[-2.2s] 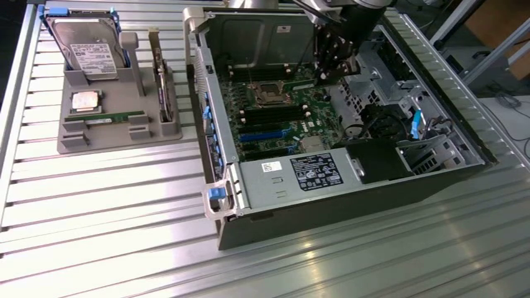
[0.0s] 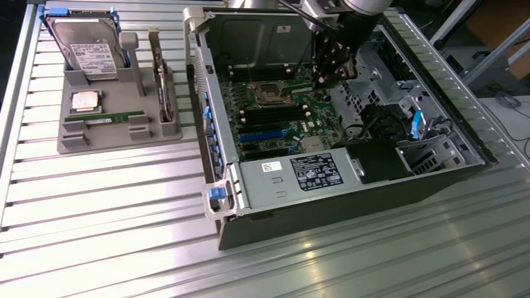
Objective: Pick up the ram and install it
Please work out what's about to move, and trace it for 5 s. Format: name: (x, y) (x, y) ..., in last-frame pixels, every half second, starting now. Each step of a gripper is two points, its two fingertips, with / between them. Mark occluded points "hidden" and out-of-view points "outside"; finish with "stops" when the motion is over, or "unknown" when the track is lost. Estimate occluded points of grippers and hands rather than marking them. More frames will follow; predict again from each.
green RAM stick: (306, 87) (306, 88) (306, 88) (304, 89) (300, 90) (296, 91) (292, 92) (288, 93) (284, 95) (282, 97) (280, 100)
black robot gripper: (316, 89)/(315, 85) (316, 89)/(315, 85) (315, 89)/(314, 86) (313, 90)/(312, 86) (309, 91)/(308, 87) (305, 92)/(304, 88) (301, 93)/(301, 90) (298, 94)/(297, 91) (294, 96)/(294, 92) (292, 98)/(291, 95) (290, 101)/(289, 97)

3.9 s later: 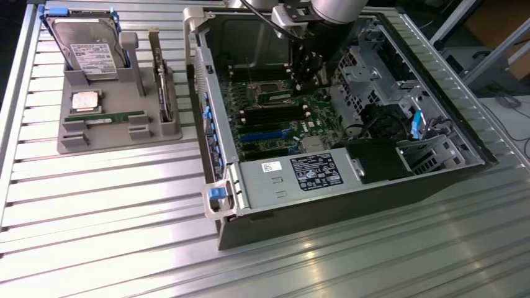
green RAM stick: (285, 94) (282, 97) (280, 99) (278, 102) (277, 104) (277, 106) (276, 108) stops
black robot gripper: (295, 95)/(294, 92) (292, 98)/(292, 94) (290, 100)/(289, 97) (288, 103)/(287, 99) (287, 105)/(287, 101) (287, 107)/(286, 103) (286, 108)/(285, 105) stops

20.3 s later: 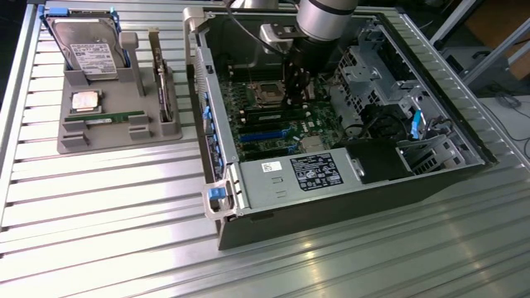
black robot gripper: (286, 109)/(285, 104) (299, 108)/(298, 103) (311, 106)/(310, 101) (320, 103)/(319, 98) (325, 97)/(324, 92) (327, 93)/(326, 88) (325, 95)/(324, 90) (318, 100)/(317, 96) (309, 106)/(308, 103) (307, 109)/(307, 106) (306, 111)/(306, 108)

